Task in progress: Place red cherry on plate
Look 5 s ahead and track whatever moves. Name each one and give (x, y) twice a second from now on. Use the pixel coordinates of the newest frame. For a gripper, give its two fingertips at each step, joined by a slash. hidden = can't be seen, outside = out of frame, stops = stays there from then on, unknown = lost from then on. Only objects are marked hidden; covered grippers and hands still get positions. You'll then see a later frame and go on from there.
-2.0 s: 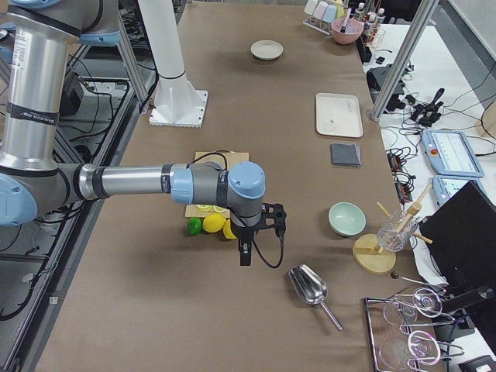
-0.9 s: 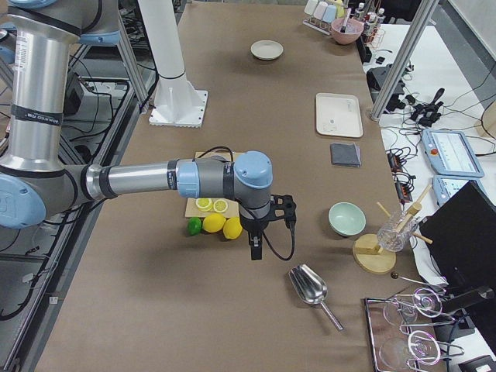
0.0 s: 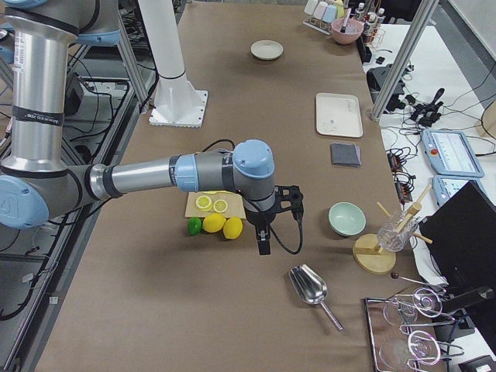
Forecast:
robot's left gripper: outside outside outside (288, 6)/(285, 11) (286, 26)/(282, 31) (281, 35)/(277, 39) (277, 40)/(274, 43) (271, 42)/(268, 43) (268, 43)/(267, 43) stops
robot's right gripper: (263, 225)/(266, 252) (264, 222)/(267, 250) (267, 211)/(269, 238) (270, 196)/(269, 220) (270, 189)/(268, 212) stops

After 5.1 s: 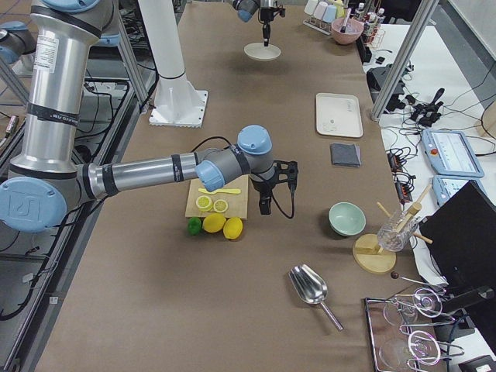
round cream plate: (262, 51) (258, 81) (255, 98) (253, 104) (251, 109) stops
robot's left gripper: (266, 47)/(266, 47) (262, 75)/(262, 75) (255, 92)/(255, 92) (255, 96)/(254, 96) (253, 97)/(253, 98) (259, 86)/(258, 89) (277, 39)/(276, 44) outside outside stops
robot's right gripper: (270, 190)/(268, 213) (270, 190)/(268, 213) (270, 190)/(268, 213) (269, 191)/(268, 213) (269, 191)/(267, 214) (269, 188)/(268, 211) (262, 162)/(259, 183) (251, 149)/(246, 167) (235, 157)/(230, 173) (229, 164)/(225, 179) (226, 168)/(222, 180)

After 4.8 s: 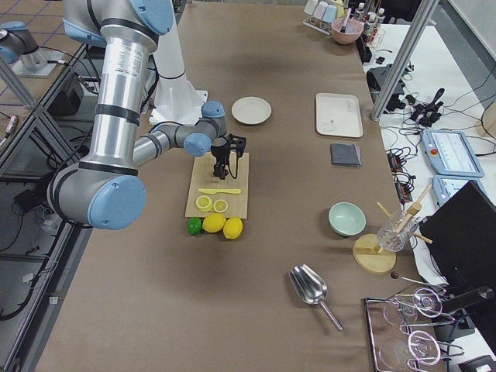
pair of dark red cherries: (220, 173) (220, 173) (220, 173) (222, 168) (228, 154) (234, 140) (243, 125) (255, 109) (252, 110) stops
robot's right gripper: (227, 166)/(223, 180) (226, 170)/(222, 181) (226, 171)/(223, 181) (226, 173)/(224, 178) (228, 167)/(226, 171) (236, 145)/(235, 149) (248, 123)/(247, 127) (260, 109)/(258, 112) (255, 109)/(253, 112) (259, 105)/(254, 114) (270, 109)/(266, 122)

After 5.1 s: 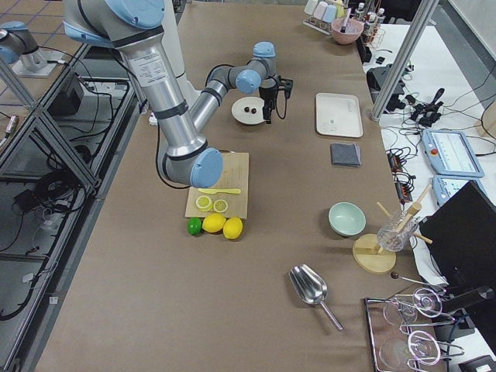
robot's right gripper: (272, 111)/(269, 125) (290, 145)/(292, 162) (279, 210)/(284, 235) (258, 251)/(263, 281) (252, 255)/(254, 285) (258, 258)/(257, 287) (253, 263)/(252, 292) (250, 266)/(247, 296) (249, 264)/(245, 294) (251, 260)/(248, 290) (252, 259)/(249, 289)

